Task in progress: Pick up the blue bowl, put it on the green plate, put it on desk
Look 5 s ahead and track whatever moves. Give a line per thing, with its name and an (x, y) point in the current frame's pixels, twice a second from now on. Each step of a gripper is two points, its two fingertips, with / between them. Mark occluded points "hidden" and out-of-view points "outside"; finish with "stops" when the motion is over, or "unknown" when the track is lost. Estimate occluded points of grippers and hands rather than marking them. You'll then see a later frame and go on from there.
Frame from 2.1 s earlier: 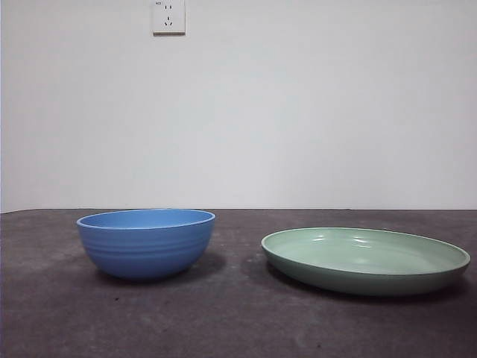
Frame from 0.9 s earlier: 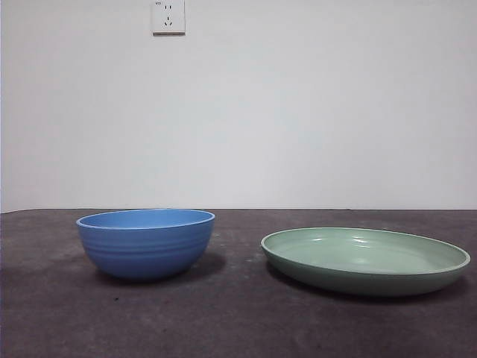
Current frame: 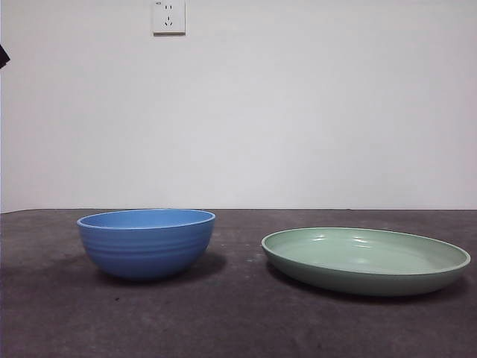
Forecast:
blue bowl: (146, 244) (146, 244) (146, 244) (146, 244) (146, 244) (146, 244) (146, 244) (150, 233) (186, 177) (259, 159) (329, 186)
left gripper: (4, 63)/(8, 60) (24, 39)/(29, 35) (31, 41)/(38, 34) (32, 100)/(81, 64) (70, 158)/(122, 139) (78, 215)/(128, 204) (85, 238)/(120, 230) (103, 222)/(108, 221) (136, 166)/(142, 164) (207, 152)/(212, 150) (272, 180)/(278, 179)

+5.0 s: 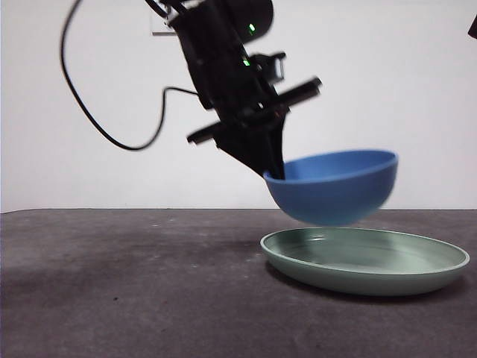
blue bowl: (332, 187) (344, 231) (355, 237) (353, 239) (353, 239) (353, 239) (353, 239) (353, 239) (353, 239) (352, 238) (342, 228)
green plate: (365, 261) (365, 261) (365, 261) (365, 261) (365, 261) (365, 261) (365, 261) (365, 261) (365, 261) (365, 260) (359, 250)
left gripper: (275, 181)/(280, 180) (286, 224)/(292, 222) (291, 228)/(306, 221) (267, 136)/(293, 124) (206, 64)/(232, 41) (146, 51)/(170, 16) (142, 77)/(163, 37) stops
right gripper: (469, 34)/(475, 37) (472, 39)/(476, 42) (472, 39)/(476, 42) (472, 39)/(476, 42) (472, 39)/(476, 42) (472, 39)/(476, 42) (472, 39)/(476, 42) outside (440, 199)/(475, 209) (430, 256)/(456, 261) (426, 231)/(435, 234)

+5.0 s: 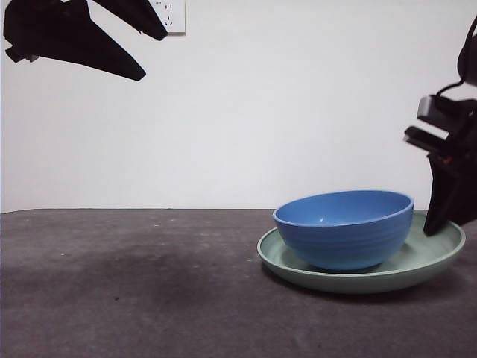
blue bowl: (344, 230) (298, 181) (238, 198) (219, 230) stops
green plate: (361, 252) (311, 203) (250, 221) (230, 251) stops
left gripper: (142, 77)/(163, 37) (142, 77)/(163, 37) (141, 77)/(163, 37) (139, 79)/(161, 39) (139, 79)/(161, 39) (139, 79)/(161, 39) (139, 79)/(161, 39) (139, 79)/(161, 39) (141, 75)/(158, 44) (145, 66)/(152, 54) (146, 64)/(151, 56)
right gripper: (428, 233)/(437, 236) (382, 196)/(389, 198) (326, 215)/(333, 217) (305, 245)/(313, 247) (304, 227)/(328, 239) (343, 92)/(366, 107) (391, 39)/(412, 62) (399, 55)/(420, 79) (399, 56)/(415, 75) (403, 62)/(411, 69) (402, 61)/(409, 68)

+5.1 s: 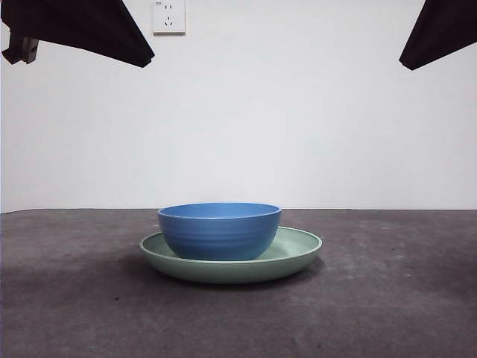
left gripper: (146, 64)/(151, 56) (127, 22)/(132, 14) outside outside outside outside outside outside outside outside outside
right gripper: (402, 61)/(409, 68) (402, 61)/(409, 68) (402, 61)/(409, 68) (402, 61)/(409, 68) (402, 61)/(409, 68) (402, 61)/(409, 68) (402, 61)/(409, 68) (402, 61)/(409, 68) (419, 26)/(426, 32) outside outside

